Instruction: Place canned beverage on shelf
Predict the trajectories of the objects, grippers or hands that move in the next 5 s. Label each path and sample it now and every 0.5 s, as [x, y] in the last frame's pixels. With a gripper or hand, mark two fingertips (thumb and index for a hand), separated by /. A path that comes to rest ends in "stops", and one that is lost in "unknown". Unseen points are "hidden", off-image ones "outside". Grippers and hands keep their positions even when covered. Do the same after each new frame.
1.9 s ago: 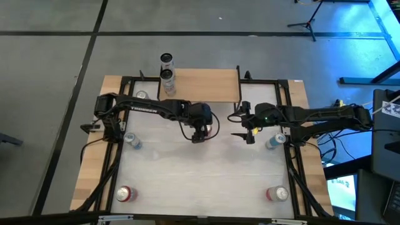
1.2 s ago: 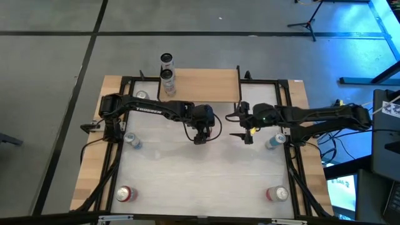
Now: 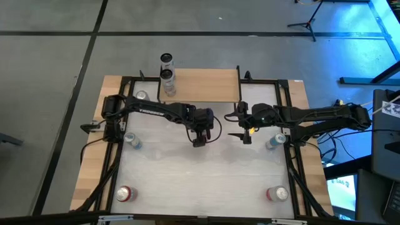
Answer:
red soda can: [204, 128] [202, 116] [201, 103] [199, 88] [196, 70] [189, 68] [189, 69] [188, 72] stops
human hand: outside outside outside outside [156, 219]/[160, 206] [151, 212]/[155, 199] [151, 212]/[154, 199] [154, 209]/[156, 198] [157, 204]/[155, 194] stops
robot's left gripper: [206, 126]/[207, 140] [204, 129]/[204, 140] [202, 106]/[203, 119] [196, 78]/[197, 90] [195, 61]/[197, 72] [188, 61]/[190, 71] [188, 62]/[190, 72] [188, 66]/[190, 76] [186, 64]/[188, 75] stops

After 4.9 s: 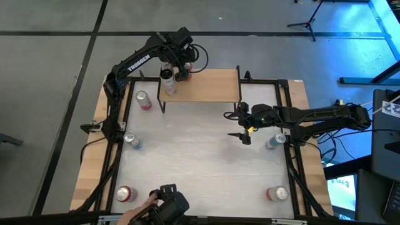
human hand: [158, 202]/[156, 193] [157, 206]/[156, 193] [156, 224]/[154, 216] outside outside outside outside outside outside outside outside
robot's left gripper: [186, 64]/[188, 76] [187, 59]/[189, 75] [191, 53]/[195, 71] [187, 87]/[191, 105] [174, 118]/[181, 136] [153, 158]/[162, 174] [174, 189]/[178, 208] [142, 184]/[156, 193] [116, 189]/[133, 196] [113, 192]/[130, 200] [117, 192]/[133, 199]
robot's right gripper: [227, 134]/[227, 117] [227, 134]/[227, 117] [227, 133]/[227, 117] [226, 135]/[224, 119] [228, 142]/[223, 126] [233, 160]/[225, 143] [233, 162]/[225, 145] [234, 165]/[225, 148] stops

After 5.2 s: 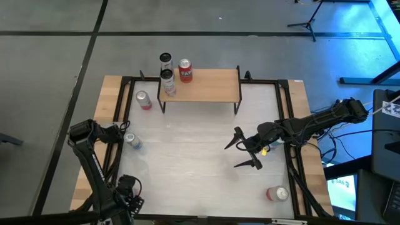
red soda can: [127, 194] [132, 193] hidden [187, 141] [189, 122] [191, 103] [192, 88] [189, 85] stops
robot's left gripper: [118, 192]/[134, 199] [128, 190]/[137, 198] [154, 166]/[162, 177] [182, 127]/[186, 140] [186, 90]/[188, 103] [187, 83]/[189, 95] [186, 82]/[189, 93] [184, 79]/[186, 90] [184, 78]/[186, 92] [184, 75]/[186, 91] [183, 72]/[185, 88]
robot's right gripper: [233, 166]/[224, 149] [233, 167]/[224, 150] [233, 166]/[225, 150] [231, 161]/[224, 144] [228, 156]/[223, 139] stops

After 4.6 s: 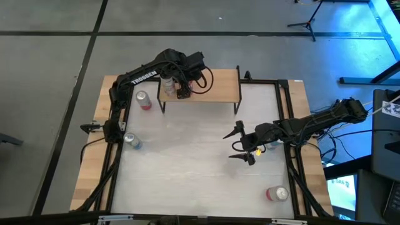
slim silver and blue can: [276, 141] [276, 141] [276, 141] [276, 141] [276, 141] [276, 141] [276, 141] hidden hidden [263, 139] [249, 122]
robot's left gripper: [183, 74]/[186, 90] [183, 71]/[185, 87] [183, 82]/[186, 100] [184, 119]/[186, 137] [194, 144]/[193, 161] [191, 158]/[187, 175] stops
robot's right gripper: [228, 156]/[223, 138] [228, 156]/[223, 138] [229, 157]/[223, 140] [229, 158]/[223, 140] [240, 145]/[243, 130] [264, 138]/[273, 126] [271, 141]/[281, 130] [273, 148]/[282, 136] [273, 147]/[279, 138] [270, 145]/[274, 137] [255, 131]/[258, 122]

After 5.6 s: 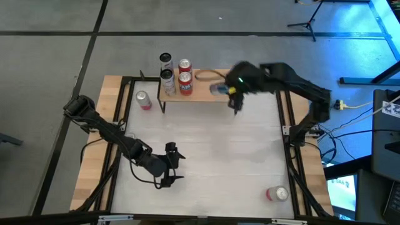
slim silver and blue can: [221, 89] [222, 87] [223, 87] [220, 94] [211, 117] [208, 128] [207, 130] [203, 130] stops
robot's left gripper: [186, 159]/[184, 176] [187, 157]/[186, 174] [188, 152]/[188, 169] [190, 146]/[190, 163] [189, 151]/[188, 168] [183, 148]/[185, 165] [184, 148]/[185, 165] [184, 149]/[185, 165] [184, 146]/[186, 163] [191, 136]/[193, 153] [199, 116]/[200, 133]
robot's right gripper: [227, 91]/[231, 81] [228, 86]/[232, 77] [227, 88]/[230, 80] [224, 97]/[226, 88] [212, 122]/[211, 112] [214, 130]/[213, 121] [213, 131]/[212, 122] [212, 134]/[211, 122] [218, 135]/[216, 121] [229, 138]/[227, 125] [228, 134]/[227, 120]

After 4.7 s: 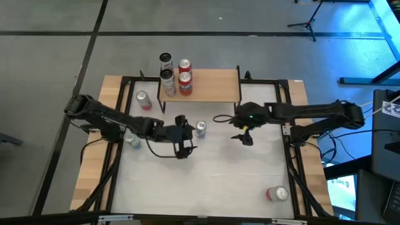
slim silver and blue can: [201, 129] [201, 129] [201, 129] [201, 129] [201, 114] [201, 94] [202, 74] [201, 73] stops
robot's left gripper: [196, 130]/[198, 146] [201, 114]/[200, 130] [203, 120]/[201, 134] [204, 122]/[202, 134] [203, 123]/[201, 131] [208, 103]/[207, 113] [201, 66]/[202, 76] [200, 57]/[202, 65] [200, 61]/[201, 69] stops
robot's right gripper: [231, 137]/[229, 124] [226, 131]/[225, 117] [222, 134]/[222, 120] stops

